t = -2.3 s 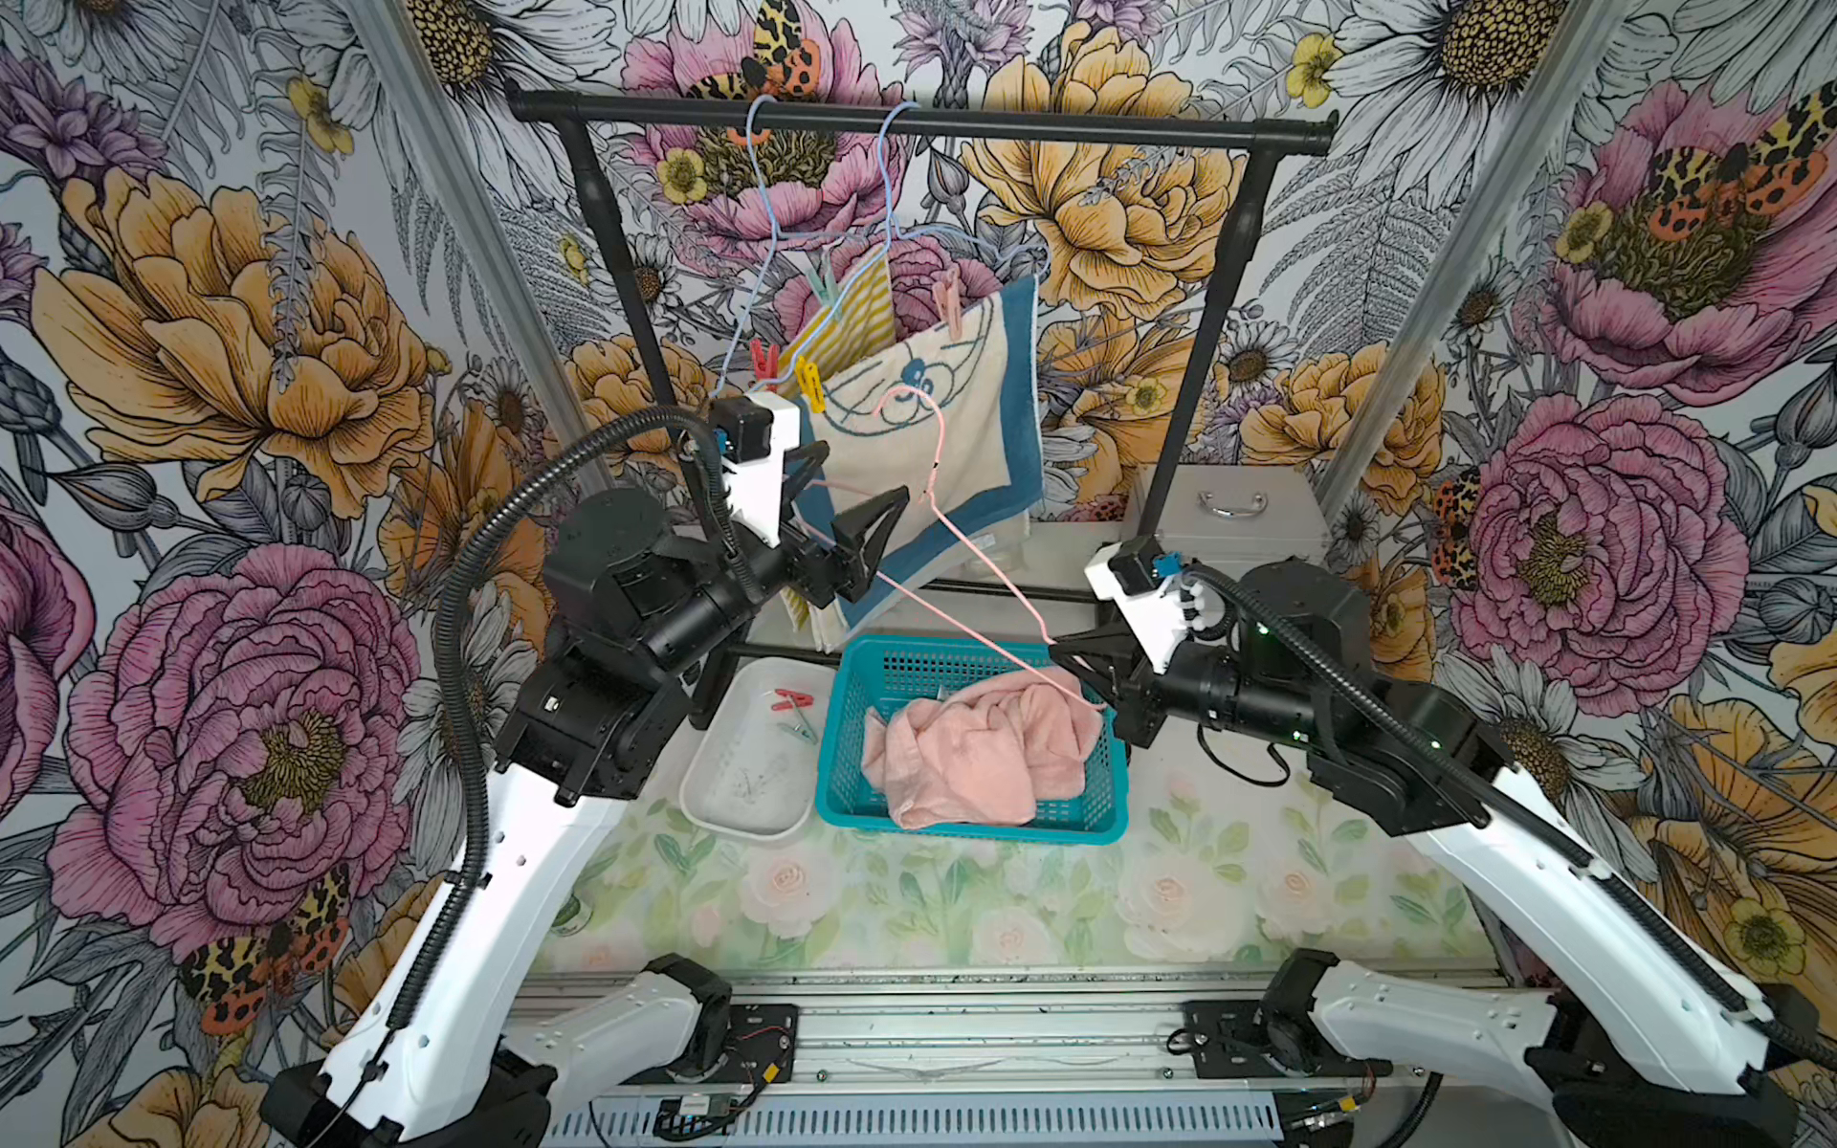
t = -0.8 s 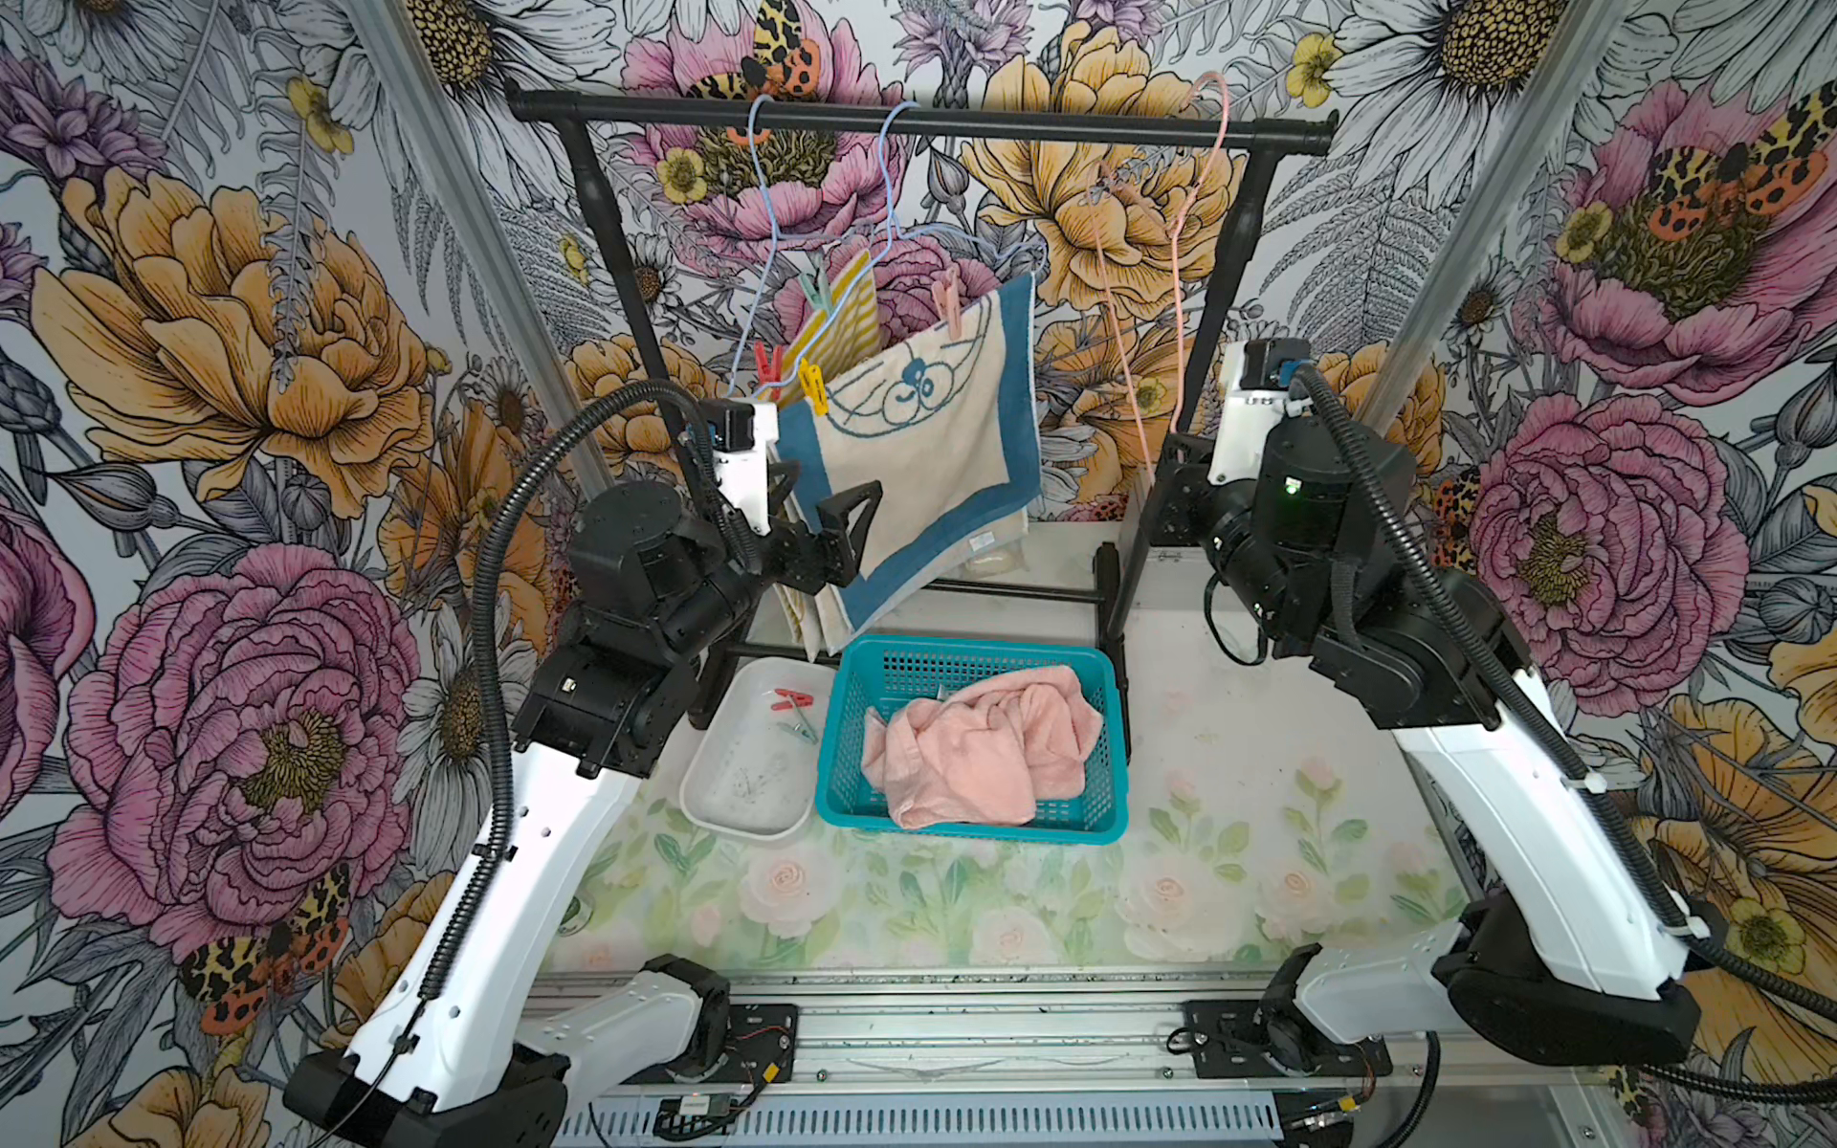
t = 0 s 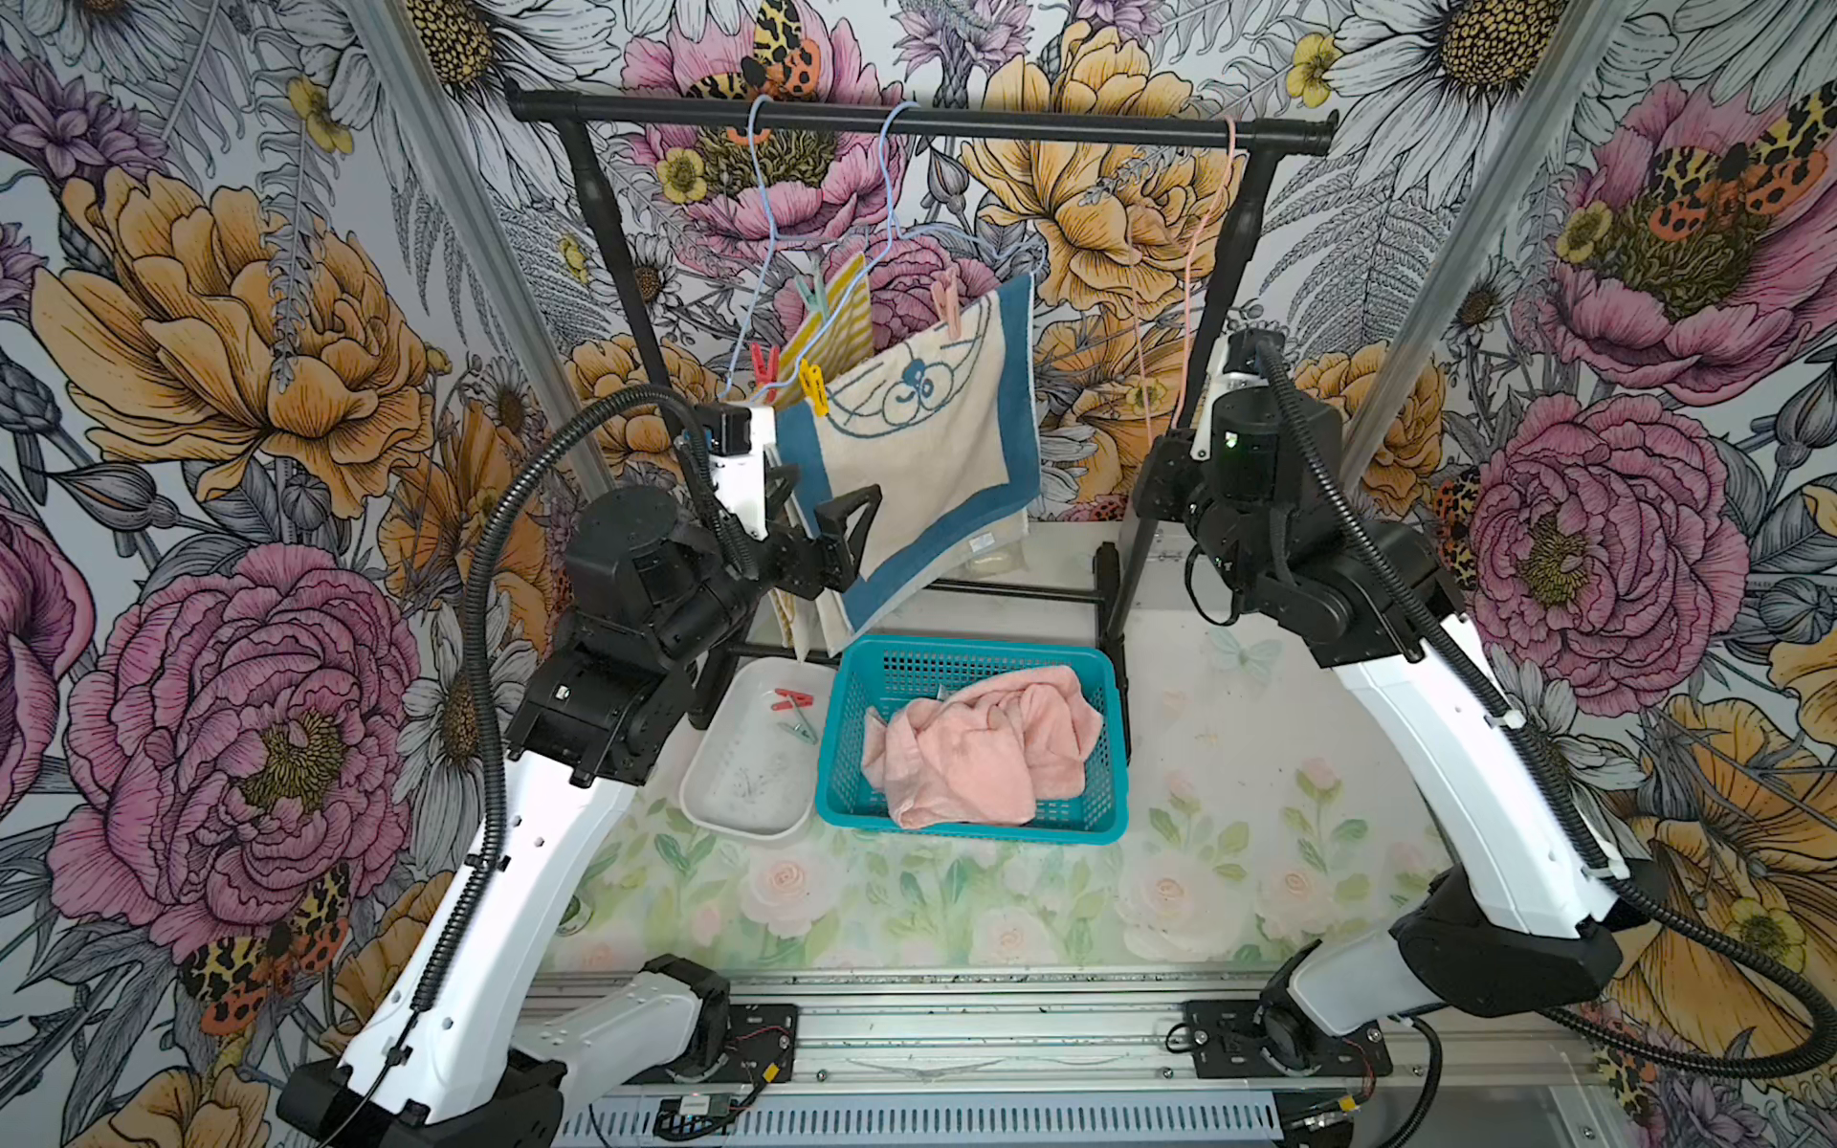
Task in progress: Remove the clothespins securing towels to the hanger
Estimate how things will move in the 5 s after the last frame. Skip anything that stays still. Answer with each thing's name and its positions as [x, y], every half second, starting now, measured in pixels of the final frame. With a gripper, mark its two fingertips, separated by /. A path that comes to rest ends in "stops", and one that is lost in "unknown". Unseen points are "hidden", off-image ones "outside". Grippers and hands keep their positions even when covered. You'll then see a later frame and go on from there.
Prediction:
robot's left gripper: [802, 472]/[878, 493] [799, 455]/[877, 482] [736, 364]/[818, 392] [788, 319]/[849, 345] [827, 332]/[887, 360] [799, 324]/[862, 351] [759, 306]/[828, 336] [780, 333]/[831, 354] [794, 342]/[830, 356] [817, 355]/[842, 365] [842, 366]/[858, 373]
robot's right gripper: [1169, 437]/[1172, 437] [1125, 523]/[1187, 523] [1030, 666]/[1083, 644] [959, 710]/[1001, 680] stops

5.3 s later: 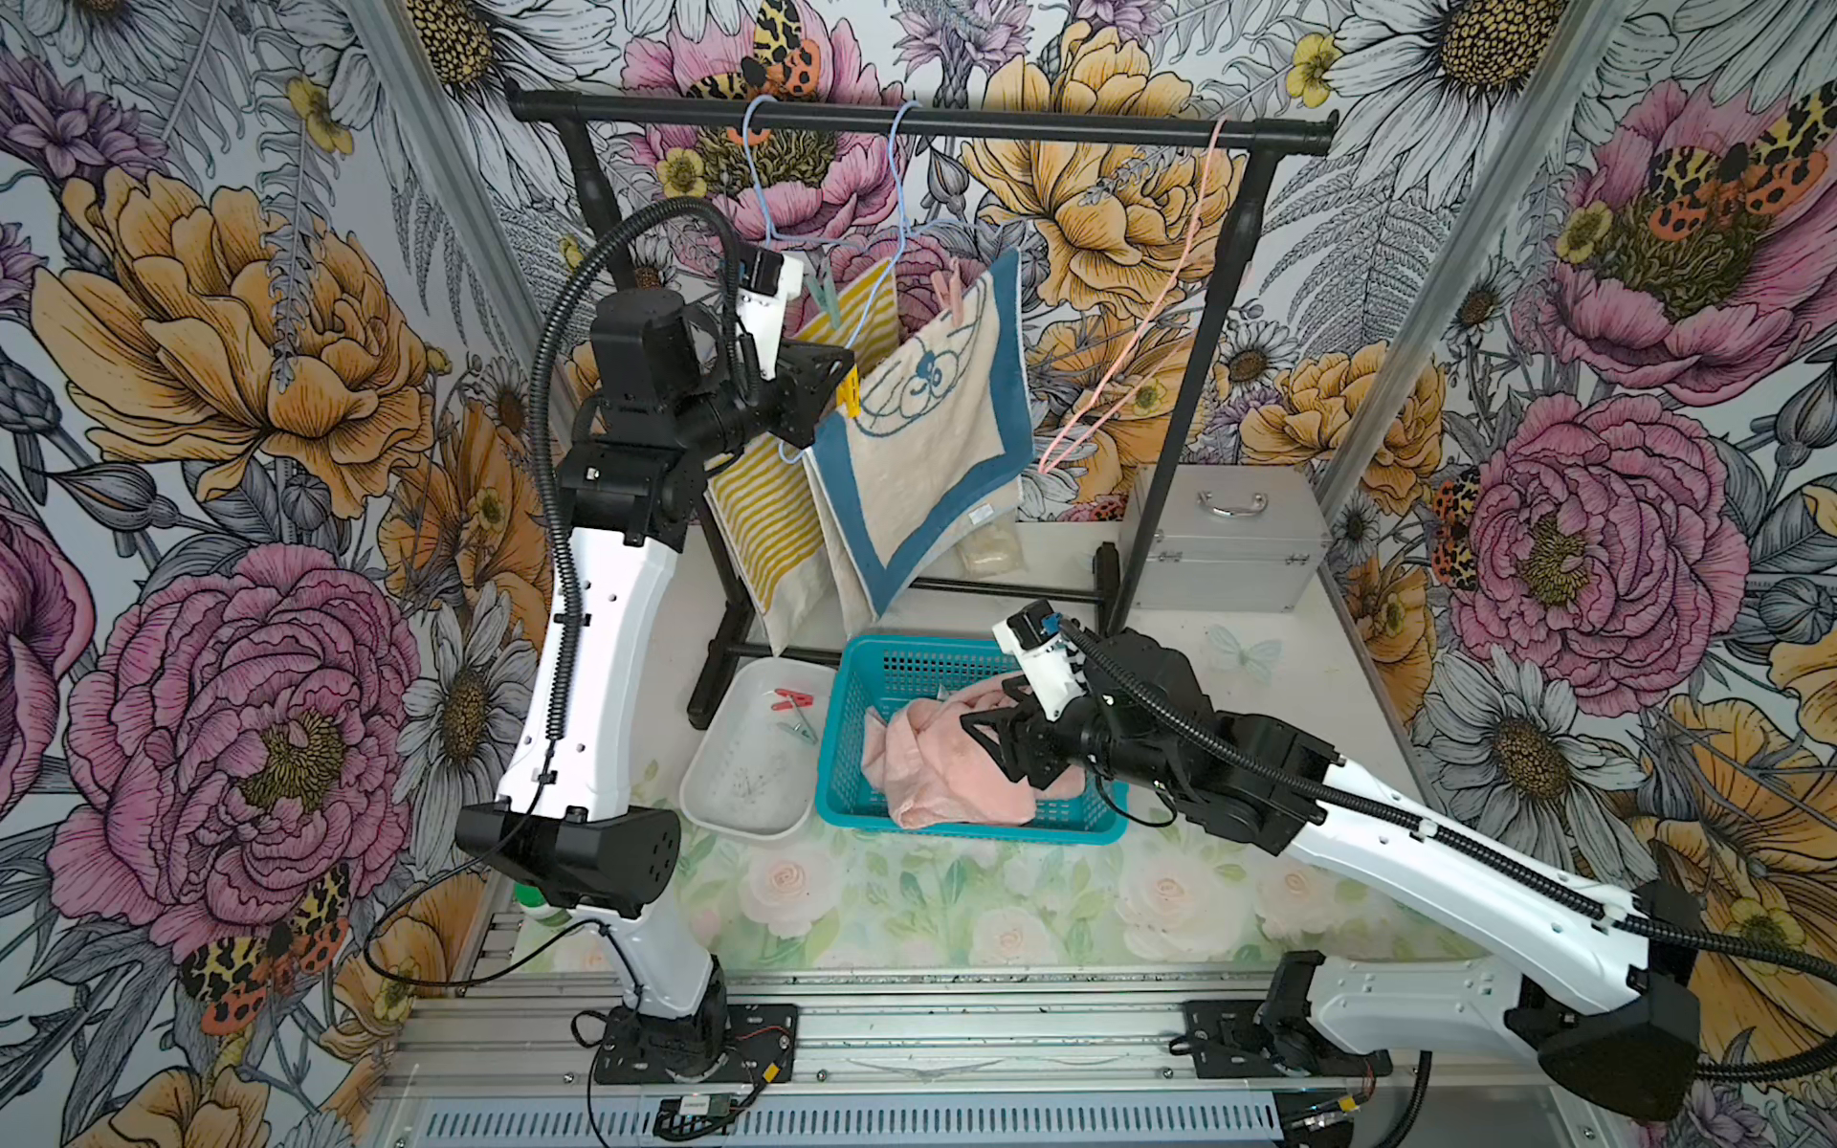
pink wire hanger: [1139, 310] [1138, 310] [1137, 310] [1138, 314] [1142, 324] [1151, 328] [1166, 332] [1184, 339] stops
light blue wire hanger: [913, 264] [915, 266] [918, 269] [916, 272] [909, 279] [897, 288] [881, 296] [879, 296] [881, 296] stops
cream towel with blue border: [921, 436] [926, 434] [931, 431] [937, 435] [937, 441] [926, 441] [905, 447] [898, 455] [907, 461] [898, 470] [910, 482]
yellow clothespin: [847, 393] [851, 396] [856, 398] [852, 406] [844, 421] [842, 437] [842, 444] [834, 441] [824, 439] stops
pink clothespin: [950, 298] [955, 296] [960, 294] [959, 300] [953, 308] [935, 307] [913, 302] [907, 305] [917, 311] [915, 315] [939, 324]
robot's left gripper: [844, 354]/[852, 358] [848, 346]/[851, 347] [860, 360]/[862, 362] [850, 375]/[853, 377] [840, 388]/[844, 389] [846, 438]/[860, 446] [834, 455]/[881, 481] [833, 458]/[865, 476] [818, 471]/[843, 483] [816, 460]/[824, 464] [816, 454]/[817, 455]

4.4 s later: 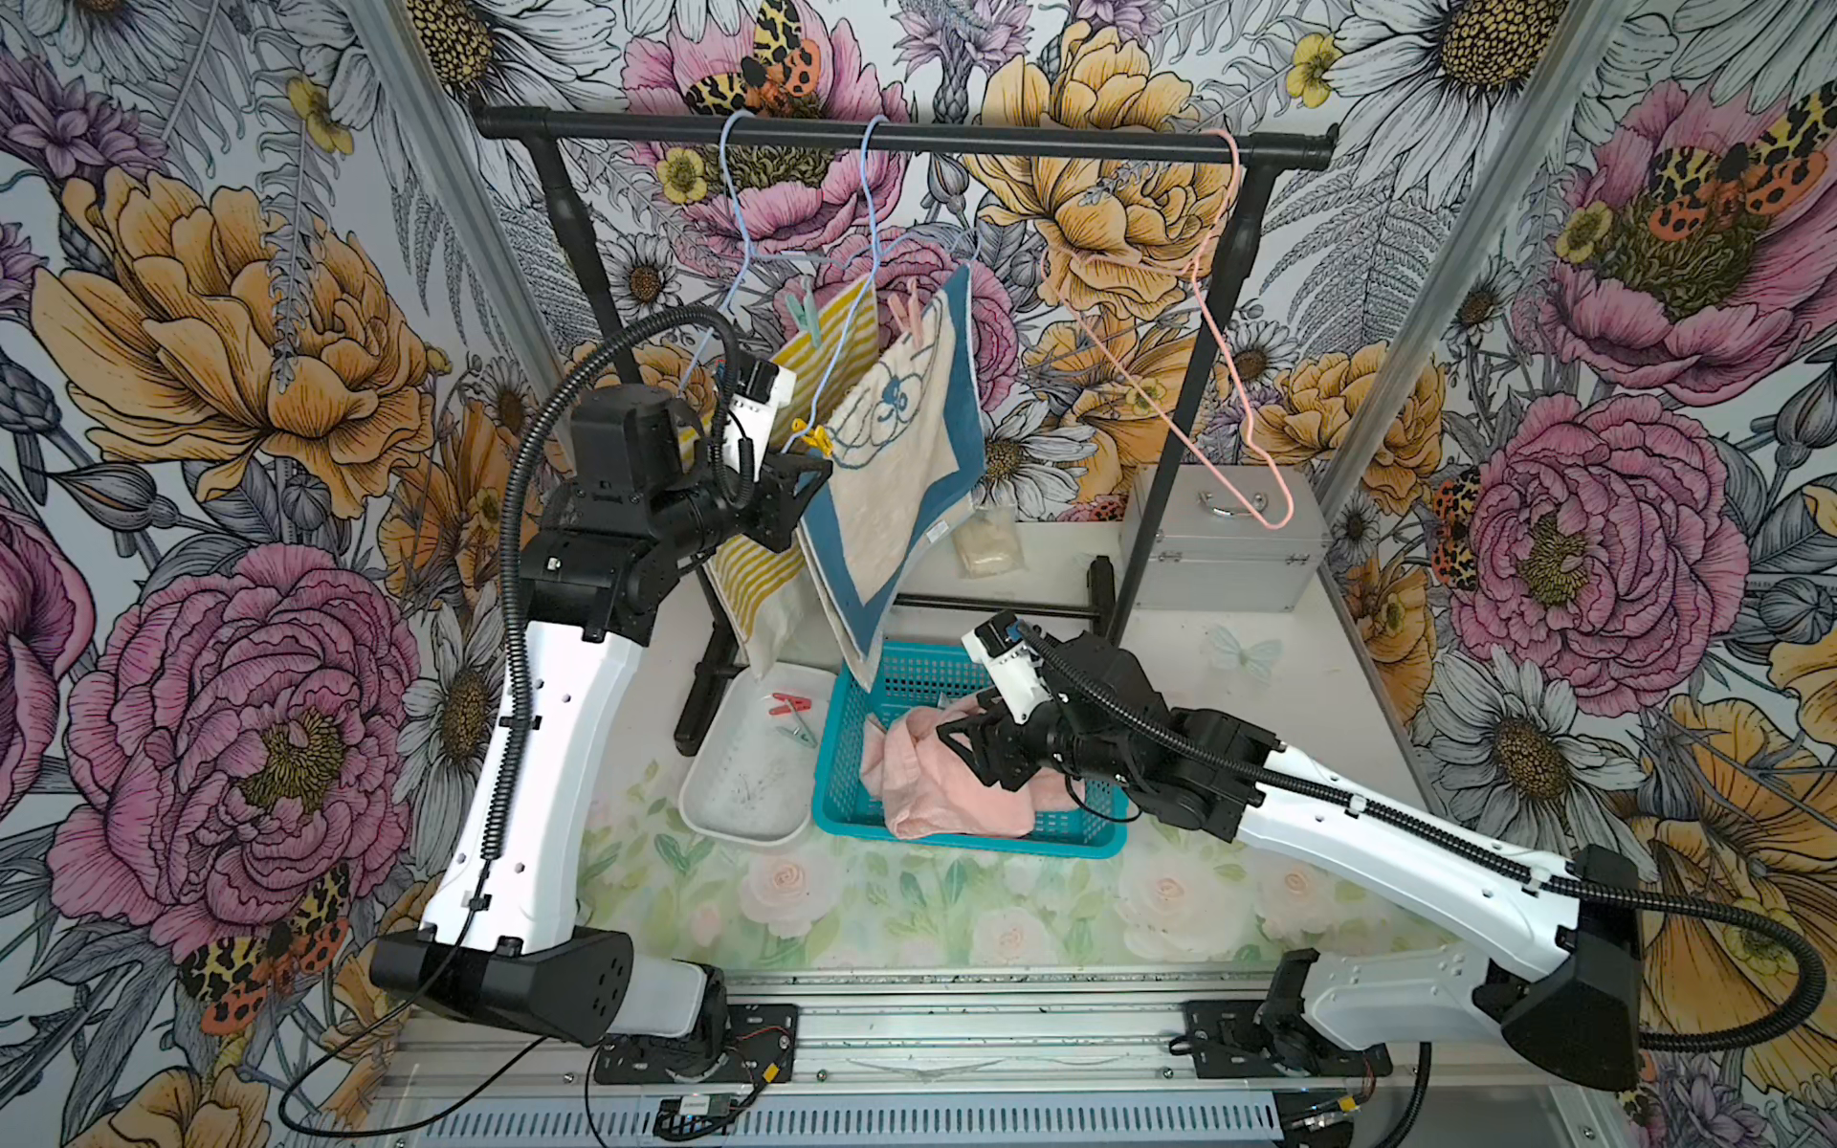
light blue wire hanger: [878, 296] [890, 291] [900, 256] [905, 250] [922, 282] [940, 377] [963, 441] [978, 504] [992, 562] [999, 597] [1001, 611]
cream towel with blue border: [896, 468] [907, 480] [901, 459] [911, 449] [932, 488] [945, 563] [959, 635] [964, 681] [970, 713] stops
yellow clothespin: [815, 439] [815, 432] [808, 405] [797, 411] [795, 458] [822, 533] [842, 586] [863, 629] [885, 667] [899, 690] [901, 702]
pink clothespin: [910, 313] [934, 322] [943, 302] [948, 293] [969, 325] [1003, 421] [1026, 487] [1039, 556] [1051, 612] [1055, 639] [1052, 652]
robot's left gripper: [813, 460]/[829, 468] [817, 460]/[819, 461] [808, 418]/[811, 419] [795, 439]/[797, 440] [802, 485]/[805, 486] [825, 555]/[826, 556] [846, 608]/[847, 609] [869, 653]/[870, 654] [881, 688]/[882, 689] [896, 716]/[898, 717] [896, 731]/[898, 733]
robot's right gripper: [940, 730]/[978, 701] [939, 730]/[976, 702] [943, 714]/[981, 685] [963, 667]/[1002, 640] [984, 643]/[1024, 620] [1016, 598]/[1057, 579] [1019, 597]/[1060, 578] [1036, 600]/[1074, 580] [1024, 601]/[1063, 581] [998, 549]/[1040, 536] [1018, 516]/[1019, 515]

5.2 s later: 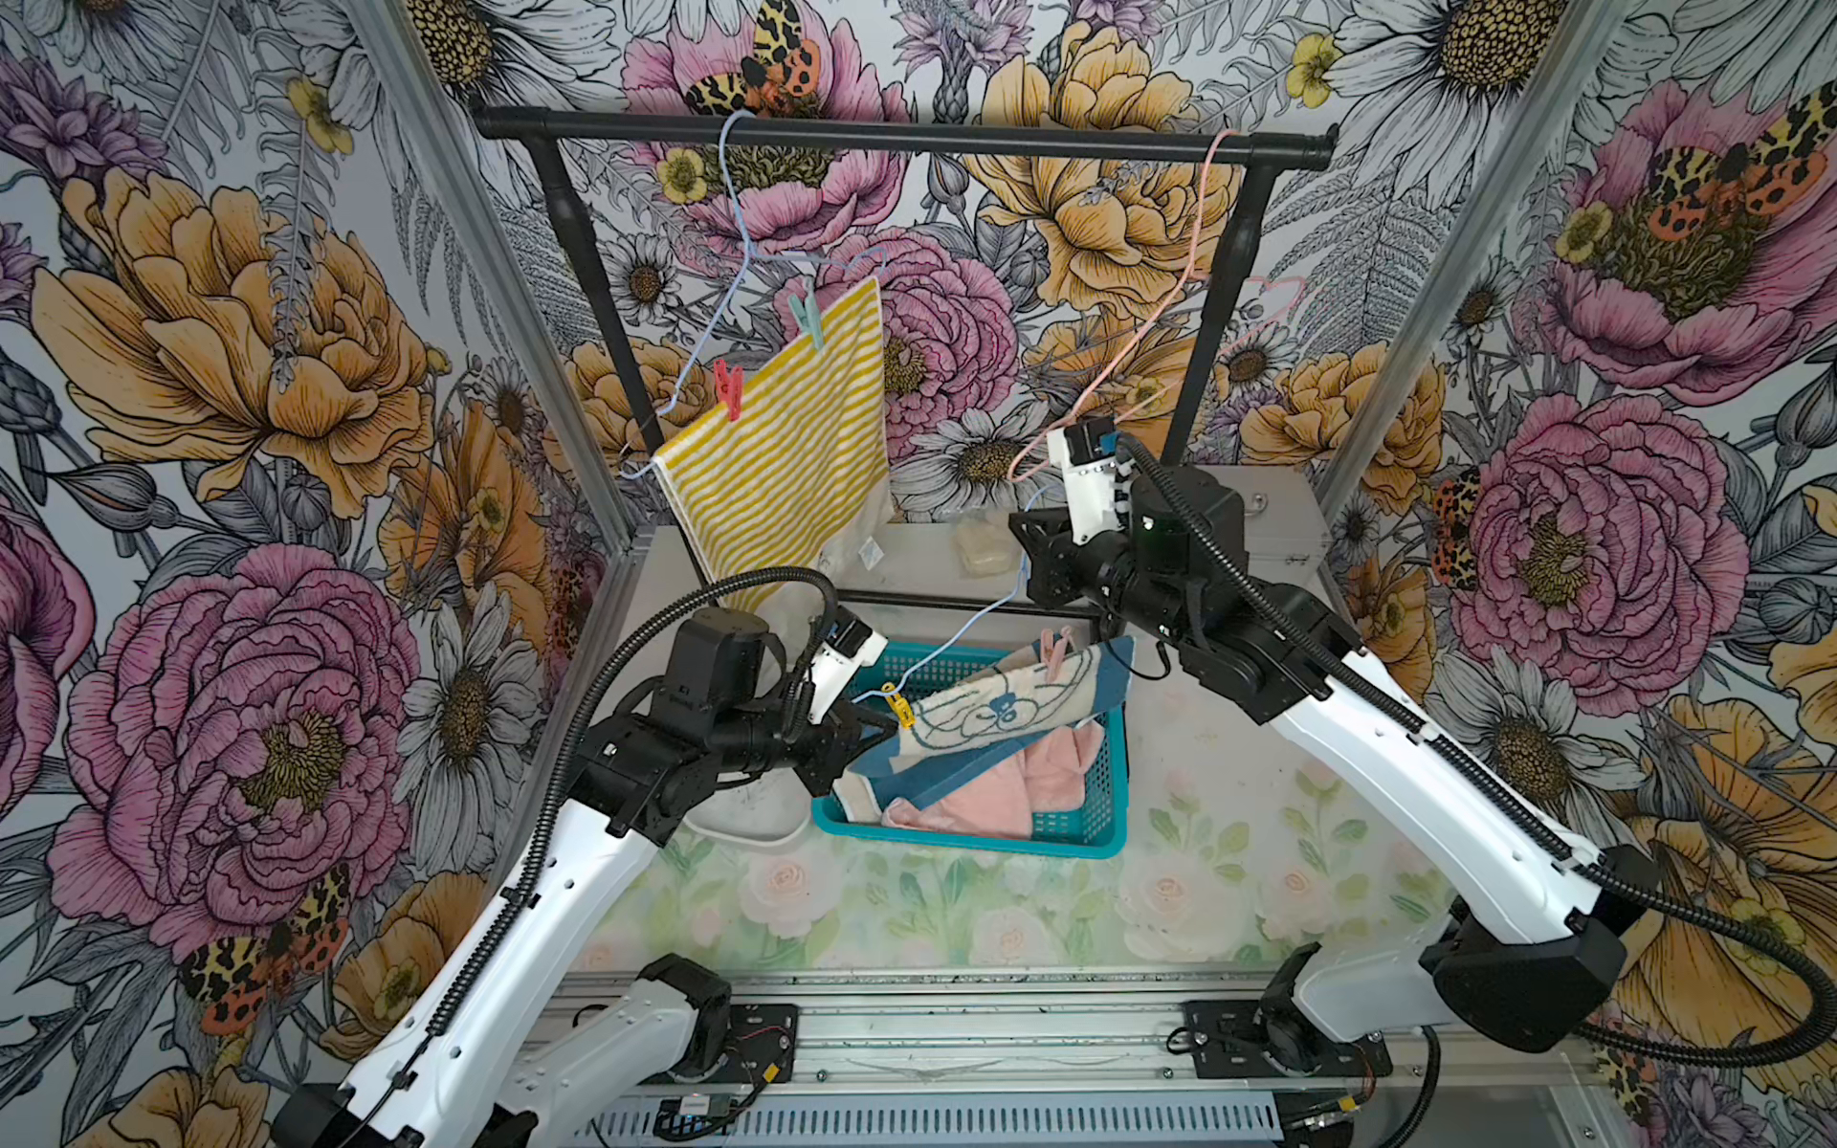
pink wire hanger: [1151, 316] [1155, 325] [1157, 327] [1161, 328] [1178, 334] stops
light blue wire hanger: [1002, 617] [1000, 623] [996, 637] [994, 641] [985, 635] [975, 606] [979, 657] [946, 593] [965, 622] [974, 676] [972, 702]
yellow clothespin: [901, 706] [907, 714] [916, 726] [920, 736] [905, 724] [881, 705] [899, 753] [871, 693] [889, 716] [905, 766] [912, 790]
pink clothespin: [1051, 657] [1052, 659] [1056, 663] [1056, 662] [1044, 650] [1013, 637] [1034, 685] [1003, 611] [1023, 641] [1053, 703] [1068, 735]
robot's left gripper: [893, 727]/[895, 728] [810, 665]/[865, 705] [885, 629]/[927, 672] [953, 657]/[971, 675] [963, 663]/[965, 664] [931, 626]/[932, 627] [957, 702]/[958, 703] [914, 622]/[915, 622] [930, 618]/[931, 618] [948, 735]/[949, 736] [960, 729]/[961, 729]
robot's right gripper: [1015, 517]/[1019, 516] [1019, 524]/[1022, 523] [1017, 531]/[1020, 530] [1017, 534]/[1020, 533] [1002, 564]/[1047, 549] [1041, 619]/[1083, 610] [1055, 655]/[1092, 656] [1056, 673]/[1092, 677] [1066, 673]/[1102, 677] [1066, 690]/[1102, 696] [1061, 727]/[1098, 745]

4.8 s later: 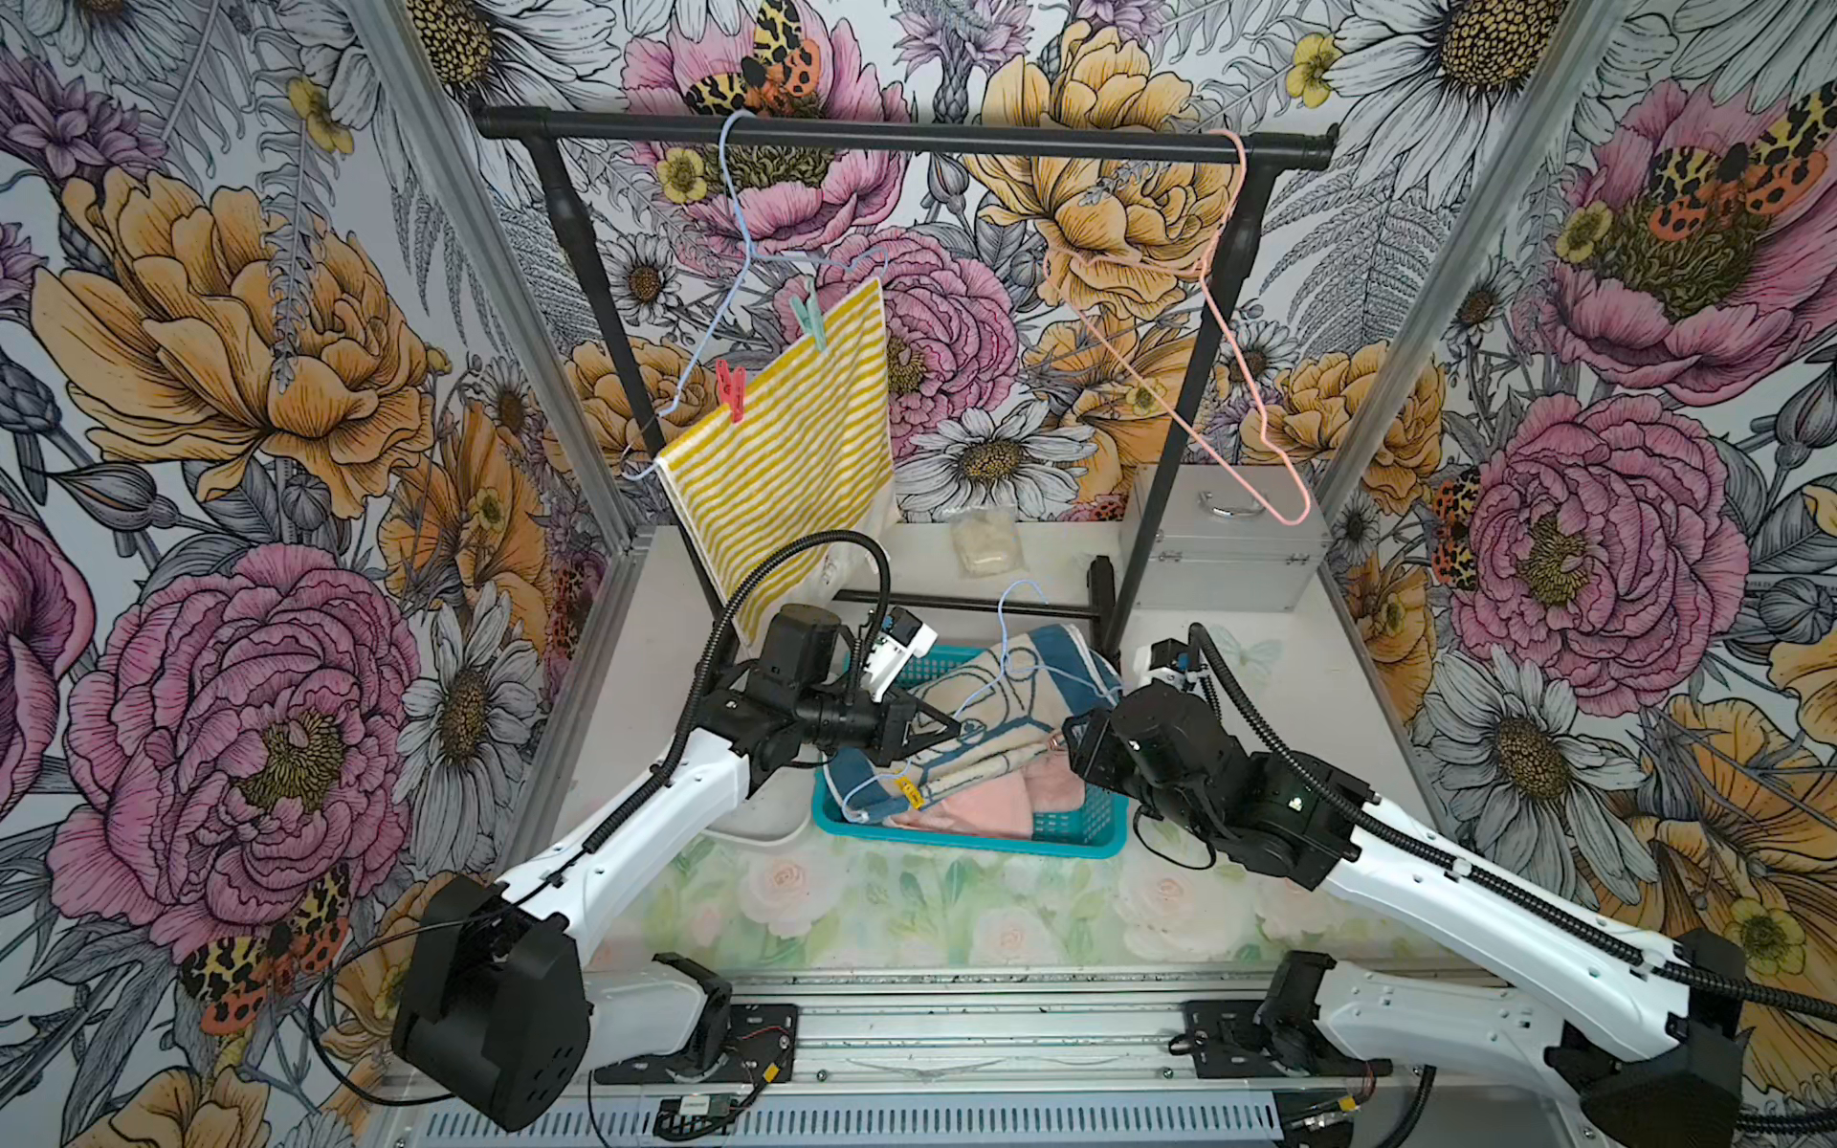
robot's left gripper: [958, 730]/[959, 731] [959, 723]/[961, 724] [963, 728]/[964, 729] [965, 733]/[966, 734] [966, 734]/[967, 734] [966, 734]/[967, 734] [967, 731]/[968, 732] [968, 731]/[969, 732] [969, 731]/[970, 732] [959, 729]/[974, 736] [889, 689]/[926, 697]
robot's right gripper: [1066, 725]/[1100, 737] [1056, 729]/[1091, 756] [1050, 737]/[1079, 773] [1069, 714]/[1094, 755] [1060, 718]/[1085, 757] [1062, 720]/[1082, 750] [1058, 716]/[1075, 744] [1062, 722]/[1069, 733] [1072, 712]/[1078, 720] [1065, 698]/[1073, 704] [1003, 683]/[1012, 684]

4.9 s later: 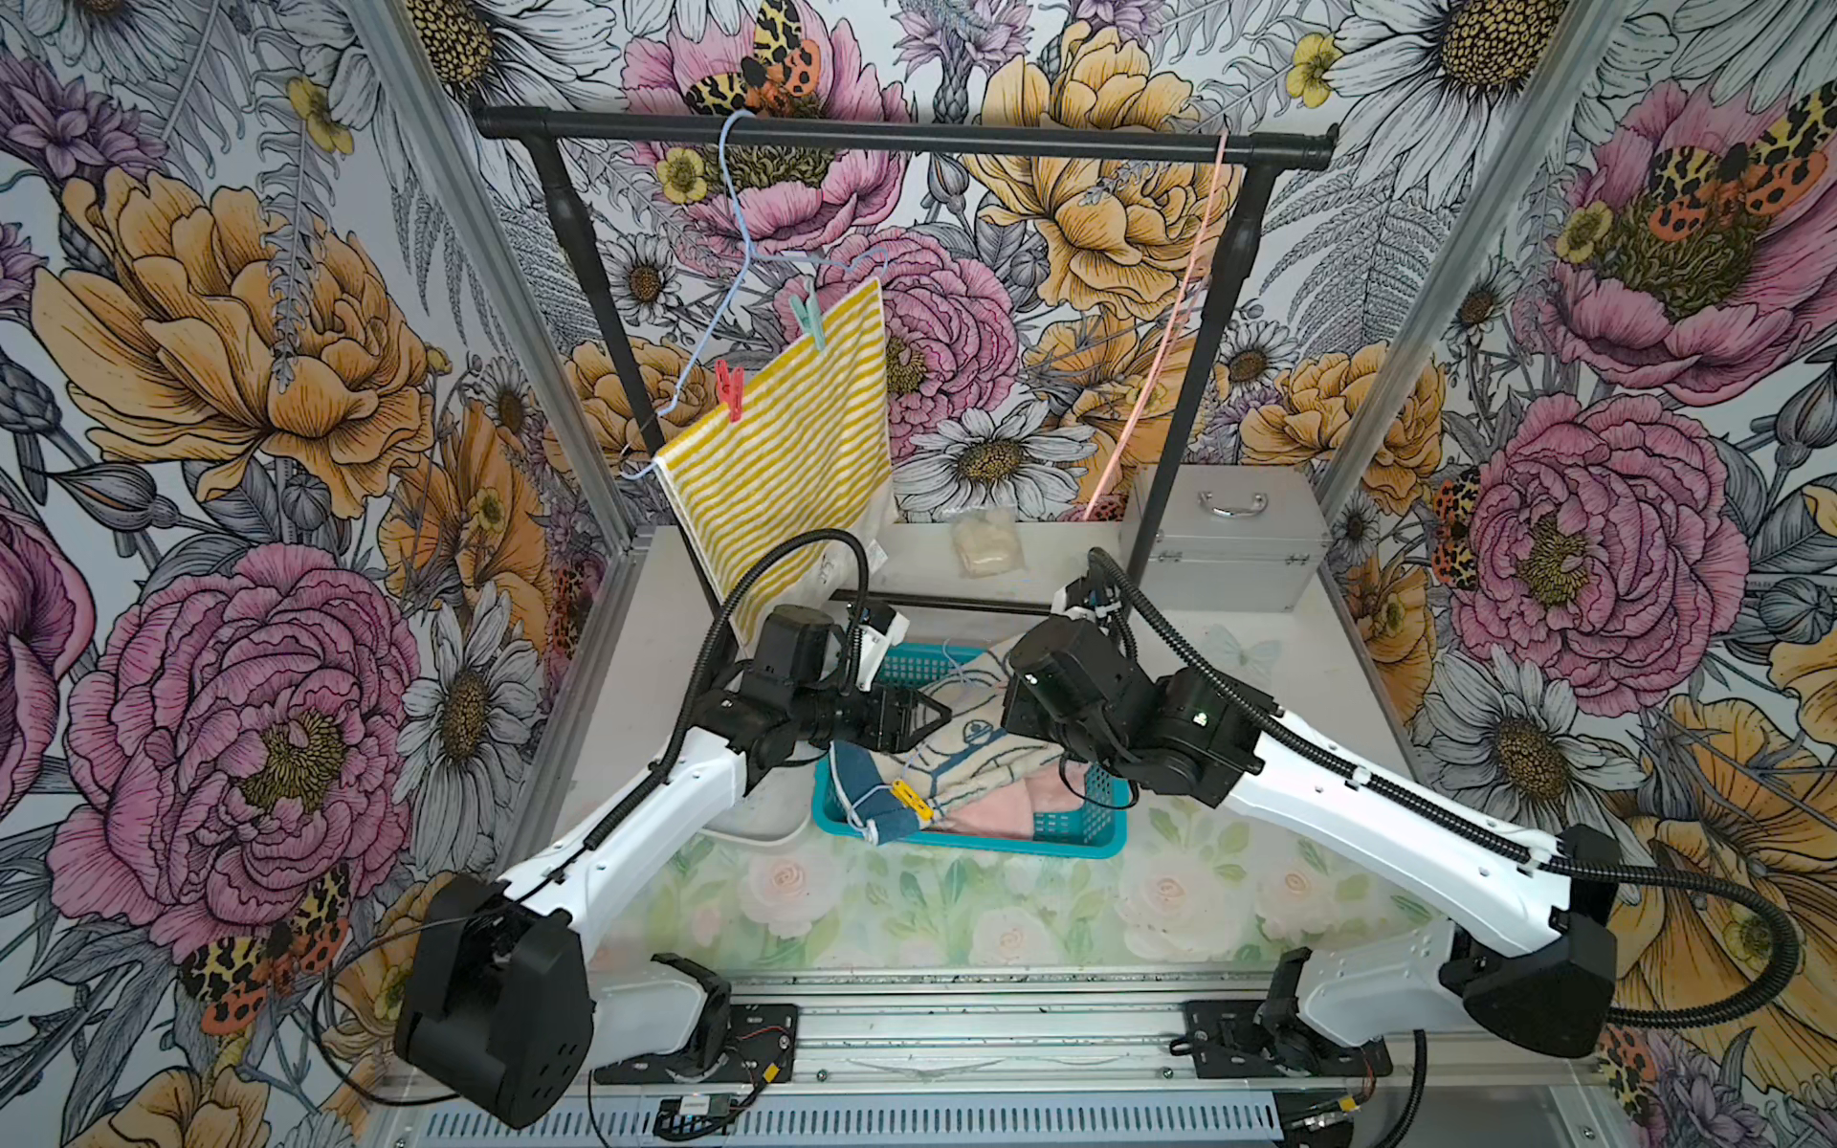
robot's left gripper: [913, 706]/[948, 716] [802, 700]/[845, 693] [713, 740]/[761, 710] [676, 789]/[709, 740] [680, 784]/[709, 735] [679, 781]/[709, 732] [690, 674]/[734, 641] [789, 685]/[837, 670] [859, 752]/[904, 742] [878, 799]/[921, 786] [892, 779]/[934, 764]
robot's right gripper: [1015, 682]/[1025, 685] [912, 691]/[921, 690] [800, 696]/[809, 693] [785, 701]/[793, 697] [777, 704]/[786, 701] [761, 720]/[791, 706] [791, 651]/[827, 637] [953, 669]/[982, 664] [987, 697]/[1015, 694] stops

